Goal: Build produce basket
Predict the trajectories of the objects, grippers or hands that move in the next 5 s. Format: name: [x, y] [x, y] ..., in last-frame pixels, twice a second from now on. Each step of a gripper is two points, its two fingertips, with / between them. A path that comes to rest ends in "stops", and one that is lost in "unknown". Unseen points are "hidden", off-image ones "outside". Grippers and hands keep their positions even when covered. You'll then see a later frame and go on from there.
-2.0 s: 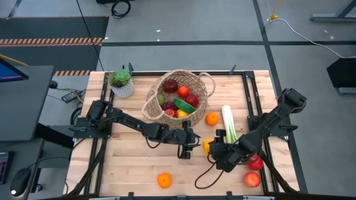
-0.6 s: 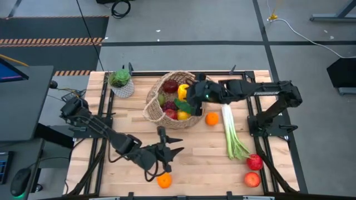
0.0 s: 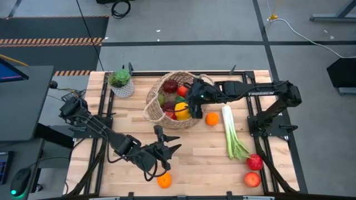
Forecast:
robot's left gripper: [180, 137]/[182, 144] [180, 136]/[181, 143] [178, 135]/[180, 141] [178, 134]/[180, 141] [177, 134]/[179, 141] [177, 134]/[179, 141] [178, 133]/[180, 140] stops
robot's right gripper: [185, 107]/[186, 93] [197, 121]/[197, 108] [217, 130]/[219, 118] [216, 132]/[216, 121] [215, 129]/[215, 118] [217, 124]/[218, 113] [215, 122]/[217, 111] [213, 122]/[215, 112] [211, 122]/[213, 112] [208, 122]/[210, 112] [208, 124]/[210, 114]

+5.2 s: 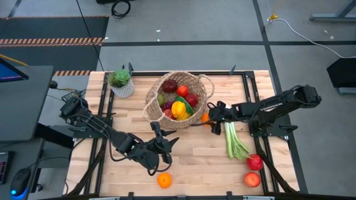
orange: [207, 119] [207, 133] [201, 132] [193, 112] [188, 106] [192, 111] stops
robot's left gripper: [177, 130]/[179, 137] [177, 130]/[179, 137] [177, 130]/[179, 137] [177, 130]/[179, 137] [177, 130]/[179, 137] [177, 130]/[179, 137] [177, 130]/[179, 137] [177, 131]/[180, 138] [180, 150]/[180, 157] [168, 174]/[167, 182] [165, 182]/[164, 190]
robot's right gripper: [208, 125]/[210, 116] [210, 140]/[210, 132] [204, 137]/[203, 127] [195, 116]/[196, 105] [187, 107]/[190, 97] [186, 110]/[190, 98] [191, 123]/[193, 109] [212, 150]/[213, 138] [213, 151]/[213, 139] [210, 155]/[210, 142] [209, 156]/[208, 143]

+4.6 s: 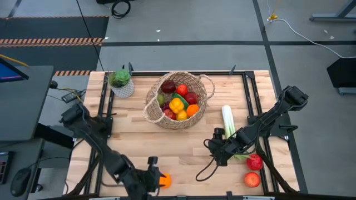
orange: [164, 181] [164, 181] [164, 181] [164, 181] [164, 179] [166, 176] [180, 158] [182, 124] [180, 86] [179, 88] hidden
robot's left gripper: [166, 178]/[165, 186] [164, 182]/[164, 191] [163, 172]/[165, 187] [165, 173]/[167, 189] [166, 170]/[169, 186] [168, 169]/[170, 181] [183, 156]/[183, 171] [189, 107]/[195, 122] [178, 80]/[187, 91] [175, 80]/[183, 92] [176, 82]/[183, 94]

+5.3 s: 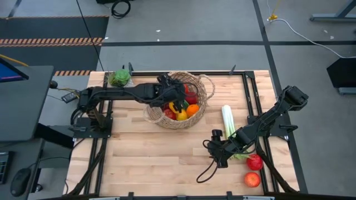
orange: hidden hidden hidden [179, 97] [180, 95] [182, 88] [170, 92] stops
robot's left gripper: [175, 80]/[182, 93] [175, 84]/[180, 97] [177, 89]/[177, 103] [180, 89]/[181, 103] [183, 89]/[185, 103] [186, 93]/[187, 108] [182, 92]/[184, 106] [179, 91]/[183, 105] [188, 102]/[193, 118] [199, 123]/[201, 139] [210, 136]/[209, 152]
robot's right gripper: [210, 157]/[208, 146] [208, 155]/[206, 144] [199, 137]/[198, 125] [189, 119]/[190, 107] [185, 106]/[187, 94] [187, 91]/[191, 81] [189, 92]/[193, 82] [194, 111]/[197, 100] [206, 129]/[207, 117] [235, 147]/[238, 137] [238, 146]/[243, 137]

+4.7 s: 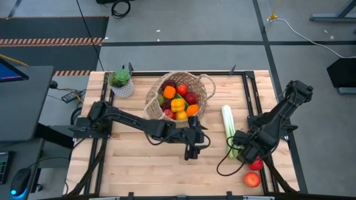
celery bunch: [233, 134] [233, 134] [233, 134] [232, 134] [230, 134] [226, 133] [223, 136] [218, 145] [214, 152] [211, 157] [204, 154]
robot's left gripper: [207, 129]/[207, 145] [209, 139]/[208, 155] [209, 142]/[207, 158] [209, 142]/[207, 158] [209, 142]/[207, 158] [209, 142]/[207, 158] [208, 142]/[206, 158] [201, 141]/[199, 157] [197, 134]/[197, 151] [190, 135]/[191, 152] [183, 141]/[183, 158]
robot's right gripper: [242, 151]/[246, 142] [237, 140]/[243, 132] [233, 141]/[238, 133] [232, 141]/[238, 133] [230, 140]/[235, 132] [227, 139]/[230, 134] [227, 140]/[228, 138] [220, 150]/[220, 149] [219, 156]/[219, 154] [215, 162]/[214, 160] [209, 160]/[208, 157]

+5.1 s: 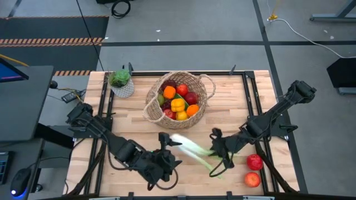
celery bunch: [202, 153] [199, 133] [196, 114] [196, 106] [196, 102] [196, 111] [196, 114] [196, 114] [192, 109] [189, 112] [186, 113]
robot's left gripper: [182, 143]/[182, 160] [183, 149]/[184, 167] [184, 149]/[184, 167] [181, 151]/[182, 168] [178, 142]/[181, 158] [193, 153]/[191, 171] [187, 131]/[184, 149] [155, 112]/[153, 129] [155, 113]/[153, 130] stops
robot's right gripper: [208, 156]/[207, 153] [204, 133]/[204, 131] [200, 120]/[200, 118] [199, 113]/[199, 111] [198, 111]/[199, 109] [198, 118]/[199, 117] [200, 120]/[201, 118] [196, 119]/[197, 117] [193, 116]/[195, 114] [192, 116]/[195, 111] [194, 127]/[194, 120]

